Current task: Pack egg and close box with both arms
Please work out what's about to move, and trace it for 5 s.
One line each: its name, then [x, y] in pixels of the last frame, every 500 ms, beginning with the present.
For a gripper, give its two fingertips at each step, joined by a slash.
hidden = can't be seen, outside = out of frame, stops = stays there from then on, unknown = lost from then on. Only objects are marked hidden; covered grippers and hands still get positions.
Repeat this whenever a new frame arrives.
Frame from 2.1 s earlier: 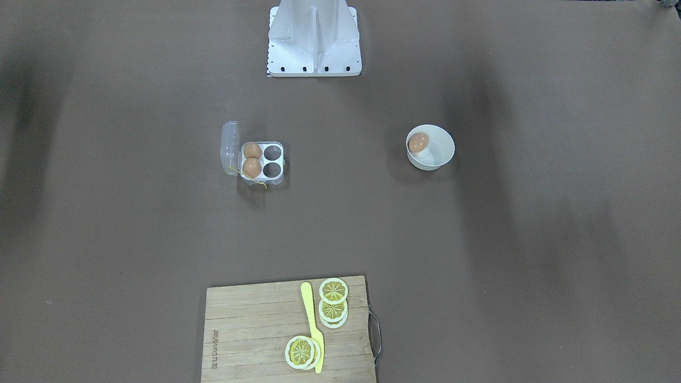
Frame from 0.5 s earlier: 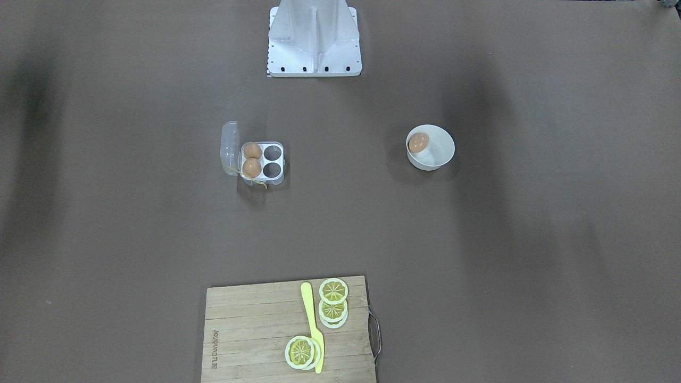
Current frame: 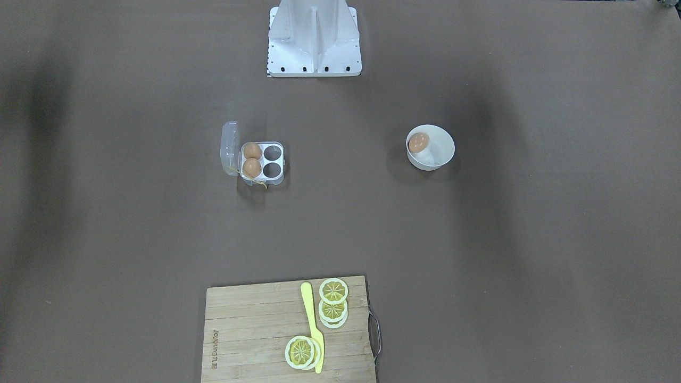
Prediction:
robot's left gripper: outside outside [680, 162]/[638, 135] [573, 159]/[541, 129] [488, 159]/[462, 130] [447, 153]/[428, 130] [433, 148]/[417, 129] [425, 147]/[409, 128] [427, 148]/[410, 130] [431, 153]/[414, 136] [427, 155]/[411, 139]

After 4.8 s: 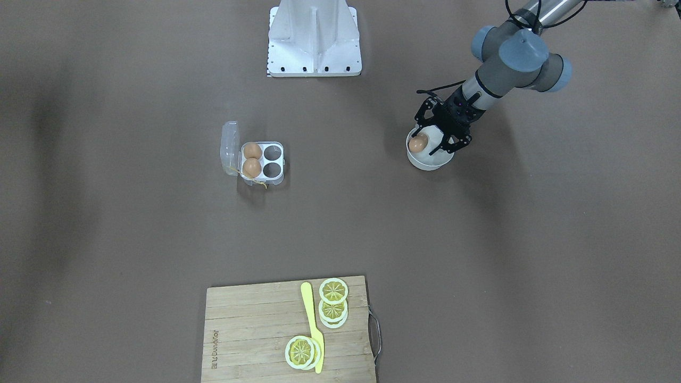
brown egg: [418, 143] [418, 143] [419, 143] [423, 143] [426, 143] [432, 144] [433, 145] [430, 144] [415, 142] [380, 144] [344, 145]
robot's left gripper: [429, 154]/[413, 137] [422, 159]/[406, 143] [422, 160]/[407, 145] [426, 159]/[409, 142] [430, 159]/[413, 142] [434, 159]/[416, 141] [438, 157]/[421, 141] [435, 154]/[421, 140] [428, 151]/[414, 136] [397, 153]/[383, 135] [348, 158]/[336, 138]

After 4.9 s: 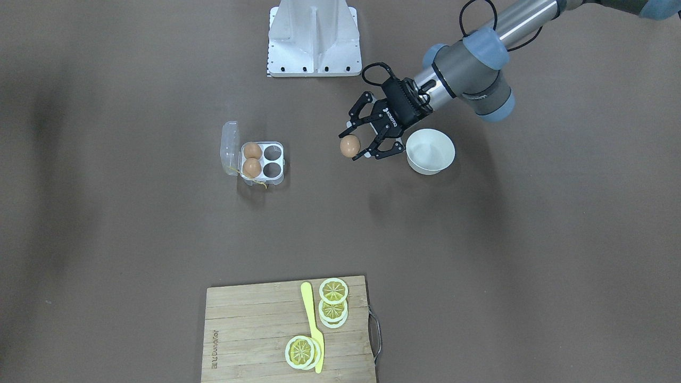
brown egg: [349, 146] [306, 139] [289, 139] [281, 141] [274, 143] [267, 145] [268, 147] stops
robot's left gripper: [355, 159]/[342, 139] [310, 152]/[298, 134] [293, 153]/[282, 135] [278, 156]/[268, 139] [269, 159]/[258, 142] [268, 159]/[257, 142] [269, 159]/[258, 142] [272, 160]/[259, 141] [271, 159]/[258, 139] [262, 150]/[250, 132] [301, 156]/[285, 138]

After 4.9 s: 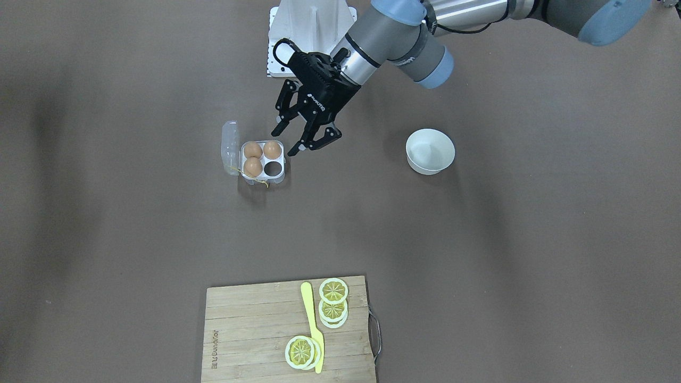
brown egg: [271, 150] [271, 150] [271, 150] [271, 150] [287, 147] [320, 145] [343, 153] stops
clear plastic egg box: [254, 157] [254, 157] [254, 157] [254, 157] [269, 155] [299, 151] [321, 152] [326, 156] [330, 161] stops
robot's left gripper: [291, 155]/[275, 137] [413, 160]/[392, 142] [585, 172]/[550, 153] outside/[675, 144] outside outside outside outside outside outside outside
robot's right gripper: outside outside [46, 156]/[2, 164] [127, 156]/[90, 163] [224, 156]/[199, 161] [287, 158]/[274, 160] [300, 137]/[287, 140] [288, 136]/[288, 136] [260, 156]/[260, 156] [171, 189]/[164, 190] [53, 199]/[8, 207]

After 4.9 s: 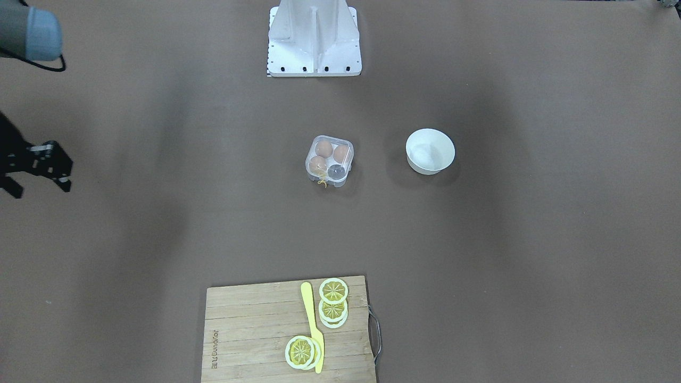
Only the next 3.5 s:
robot's right gripper: [72, 200]/[34, 206] outside outside outside outside outside outside outside

